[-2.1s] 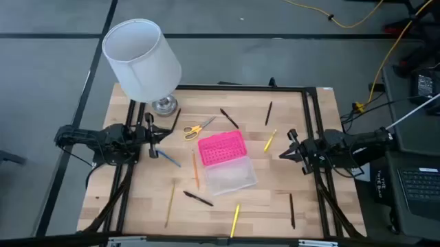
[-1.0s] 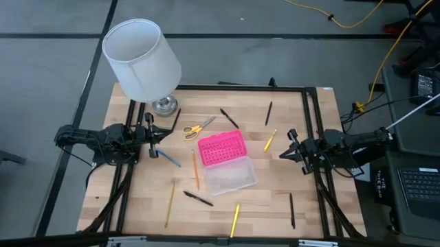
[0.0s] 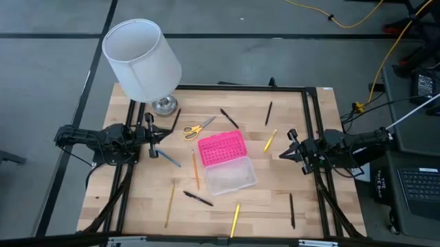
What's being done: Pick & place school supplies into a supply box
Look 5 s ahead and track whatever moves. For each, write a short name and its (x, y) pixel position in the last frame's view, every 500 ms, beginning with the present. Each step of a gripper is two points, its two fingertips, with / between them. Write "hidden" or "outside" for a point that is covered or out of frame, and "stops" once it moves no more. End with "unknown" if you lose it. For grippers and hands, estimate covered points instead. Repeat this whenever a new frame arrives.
robot's left gripper: (172, 131)/(172, 131) (172, 131)/(172, 131) (172, 131)/(172, 131) (172, 131)/(172, 131) (172, 131)/(172, 131) (172, 131)/(172, 131) (173, 132)/(173, 132) (178, 128)/(178, 128) (186, 136)/(186, 136) (193, 138)/(193, 138) (194, 137)/(194, 137)
robot's right gripper: (280, 158)/(280, 157) (280, 158)/(280, 157) (280, 158)/(280, 157) (280, 158)/(280, 157) (279, 156)/(279, 155) (275, 146)/(275, 145) (278, 136)/(278, 136) (278, 132)/(278, 131) (278, 130)/(278, 129) (271, 133)/(271, 133) (265, 131)/(266, 130)

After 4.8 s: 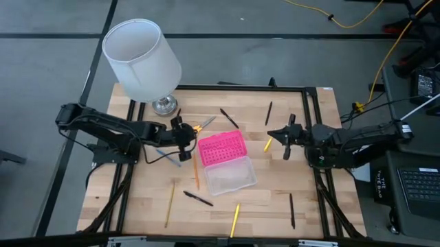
robot's left gripper: (195, 138)/(195, 138) (194, 137)/(194, 137) (193, 136)/(194, 137) (190, 135)/(193, 140) (189, 142)/(194, 147) (188, 149)/(194, 153) (192, 156)/(198, 159) (193, 160)/(199, 162) (189, 163)/(195, 165) (186, 164)/(189, 165) (186, 163)/(188, 164)

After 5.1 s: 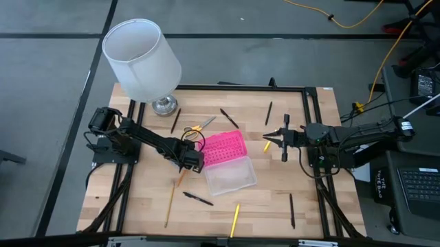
orange pencil: (187, 169) hidden hidden hidden (203, 151) (207, 150) (213, 150) (219, 149) (228, 159) (232, 165) (230, 167)
robot's left gripper: (187, 163)/(188, 164) (188, 162)/(189, 163) (191, 157)/(192, 158) (197, 153)/(198, 154) (208, 148)/(208, 149) (217, 148)/(217, 149) (220, 139)/(220, 140) (225, 148)/(225, 149) (237, 159)/(237, 161) (238, 166)/(238, 167) (238, 168)/(238, 169)

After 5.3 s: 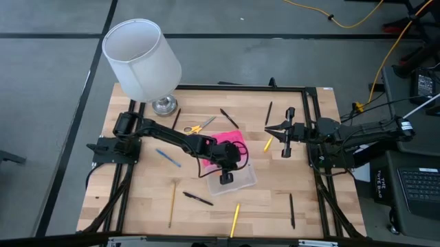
robot's left gripper: (237, 167)/(237, 168) (235, 167)/(235, 168) (235, 166)/(235, 169) (222, 169)/(221, 172) (212, 181)/(211, 184) (210, 178)/(208, 185) (202, 185)/(200, 192) (204, 187)/(202, 194) (204, 191)/(203, 198) (201, 194)/(200, 201) (199, 194)/(197, 201)

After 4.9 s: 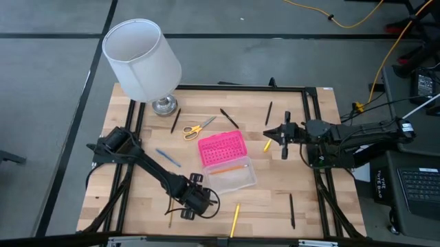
black pen: (202, 198) (202, 198) (201, 198) (198, 200) (211, 202) (225, 191) (229, 177) (229, 173) stops
robot's left gripper: (199, 195)/(198, 201) (199, 195)/(197, 200) (197, 198)/(197, 199) (196, 203)/(196, 203) (211, 204)/(211, 205) (225, 190)/(225, 190) (231, 174)/(231, 175) (228, 171)/(228, 172) stops

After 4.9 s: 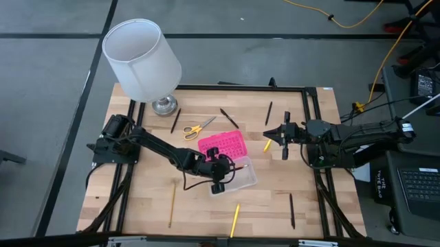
robot's left gripper: (228, 170)/(228, 172) (226, 171)/(227, 173) (226, 171)/(227, 173) (226, 173)/(226, 175) (224, 168)/(224, 170) (205, 160)/(205, 160) (197, 149)/(197, 149) (198, 143)/(198, 143) stops
robot's right gripper: (263, 135)/(263, 133) (263, 135)/(263, 133) (263, 135)/(263, 133) (263, 135)/(263, 133) (263, 135)/(263, 133) (263, 135)/(263, 133) (263, 132)/(263, 130) (265, 136)/(265, 136) (268, 140)/(268, 139) (271, 139)/(271, 139) (271, 136)/(271, 136)

